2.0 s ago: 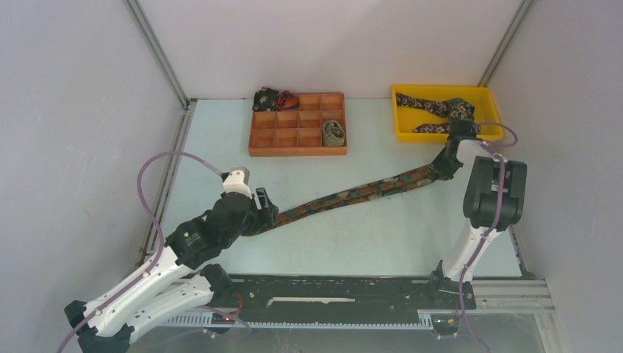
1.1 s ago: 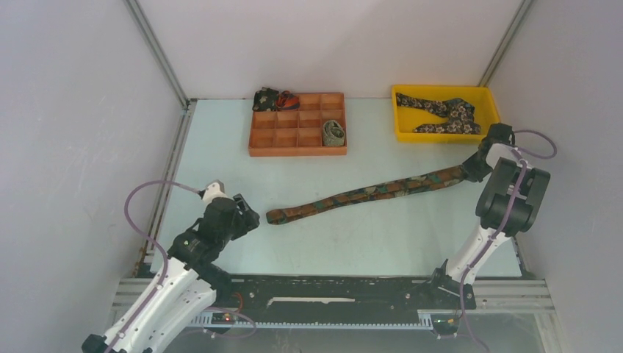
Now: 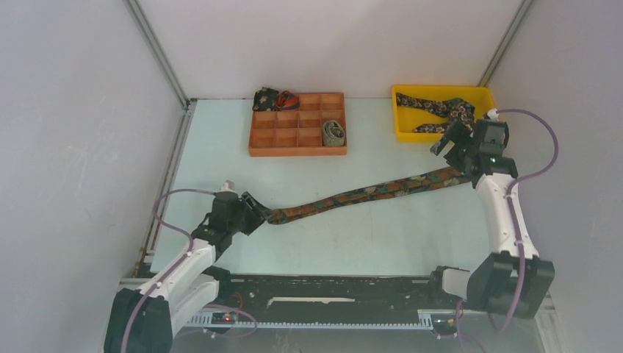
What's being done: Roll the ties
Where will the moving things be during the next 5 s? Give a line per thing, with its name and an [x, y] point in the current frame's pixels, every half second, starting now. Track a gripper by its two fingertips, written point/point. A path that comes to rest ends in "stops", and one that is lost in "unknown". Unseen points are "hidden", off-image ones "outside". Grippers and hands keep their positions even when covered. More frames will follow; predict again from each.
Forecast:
robot's left gripper: [263, 220]/[272, 211] [265, 219]/[273, 212] [271, 218]/[271, 218] [263, 209]/[265, 207] [251, 213]/[260, 206] [272, 199]/[277, 196] [278, 207]/[283, 206] [267, 199]/[281, 194] [247, 214]/[264, 205] [251, 227]/[264, 215] [261, 220]/[266, 215]
robot's right gripper: [433, 149]/[456, 165] [434, 156]/[451, 175] [407, 159]/[428, 172] [360, 178]/[385, 183] [317, 212]/[336, 209] [301, 223]/[308, 222] [295, 218]/[300, 217] [294, 224]/[299, 223] [287, 209]/[299, 206] [290, 202]/[305, 198] [296, 204]/[311, 201]

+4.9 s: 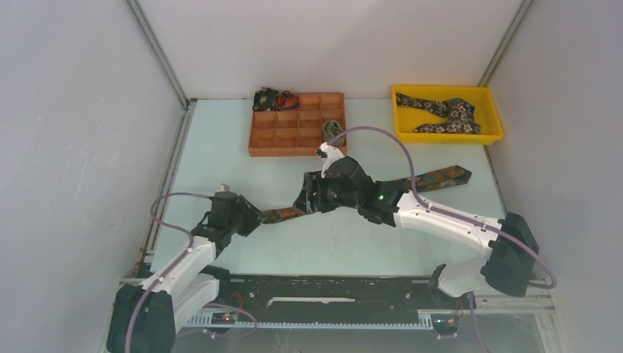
robot's left gripper: [260, 222]/[266, 215] [262, 214]/[262, 214] [258, 214]/[258, 214] [258, 213]/[258, 213] [258, 211]/[258, 211] [259, 211]/[259, 211] [258, 211]/[258, 211] [258, 213]/[258, 213] [263, 212]/[263, 212] [270, 211]/[270, 211] [274, 212]/[274, 212]
robot's right gripper: [295, 204]/[310, 200] [297, 198]/[312, 195] [283, 209]/[288, 209] [278, 214]/[279, 214] [275, 216]/[276, 216] [274, 216]/[274, 216] [268, 212]/[268, 212] [265, 216]/[265, 216] [267, 216]/[267, 216] [274, 214]/[274, 214] [282, 207]/[282, 207]

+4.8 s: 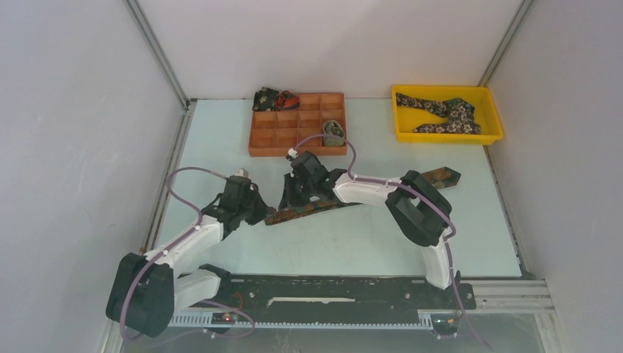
robot's left gripper: [273, 212]/[273, 212] [275, 211]/[282, 208] [277, 212]/[280, 210] [278, 211]/[278, 211] [278, 210]/[278, 210] [263, 211]/[274, 205] [258, 215]/[271, 209] [264, 218]/[275, 213] [270, 218]/[277, 214] [275, 214]/[275, 214] [275, 214]/[275, 214]

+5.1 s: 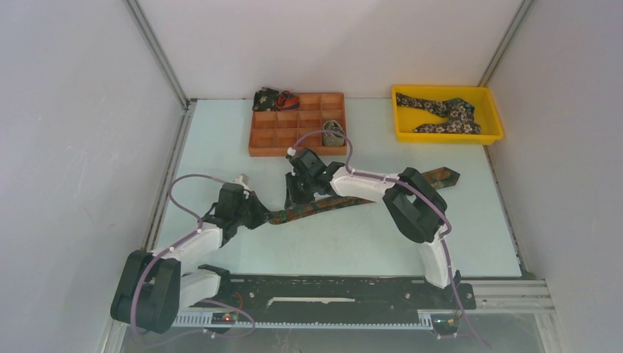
robot's left gripper: [274, 216]/[274, 216] [273, 215]/[273, 215] [272, 215]/[272, 215] [271, 214]/[271, 214] [270, 211]/[270, 211] [272, 212]/[272, 212] [278, 214]/[278, 214] [279, 214]/[285, 212] stops
robot's right gripper: [286, 208]/[288, 208] [282, 214]/[282, 214] [281, 217]/[281, 217] [277, 217]/[277, 217] [271, 219]/[271, 219] [272, 220]/[272, 220] [280, 221]/[280, 221] [286, 218]/[286, 218] [288, 216]/[288, 216] stops

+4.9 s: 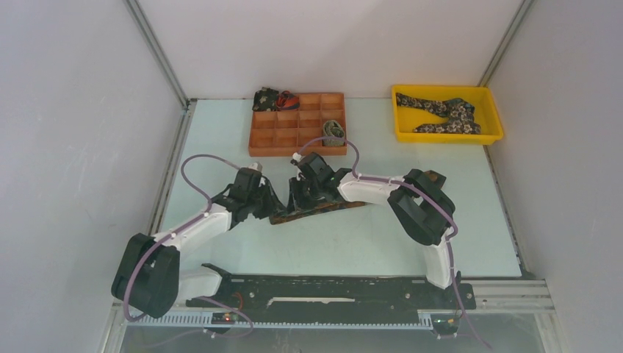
robot's left gripper: [278, 210]/[284, 208] [281, 209]/[281, 209] [279, 206]/[280, 206] [260, 210]/[272, 205] [260, 221]/[275, 213] [268, 221]/[279, 214] [272, 219]/[279, 213] [276, 216]/[278, 214] [275, 216]/[277, 214] [272, 213]/[273, 211] [269, 214]/[271, 213]

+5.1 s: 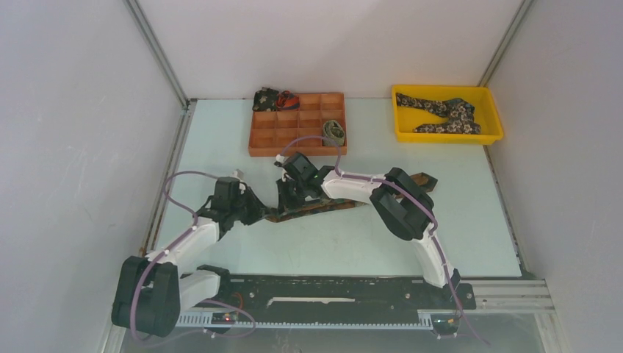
brown and green patterned tie: [349, 201] [347, 201] [339, 203] stops
robot's right gripper: [278, 214]/[278, 214] [274, 215]/[274, 215] [264, 217]/[264, 217] [261, 218]/[261, 218] [267, 219]/[267, 219] [279, 208]/[279, 208] [284, 207]/[284, 207] [286, 207]/[286, 207] [285, 208]/[285, 208] [276, 210]/[276, 210] [276, 213]/[276, 213]

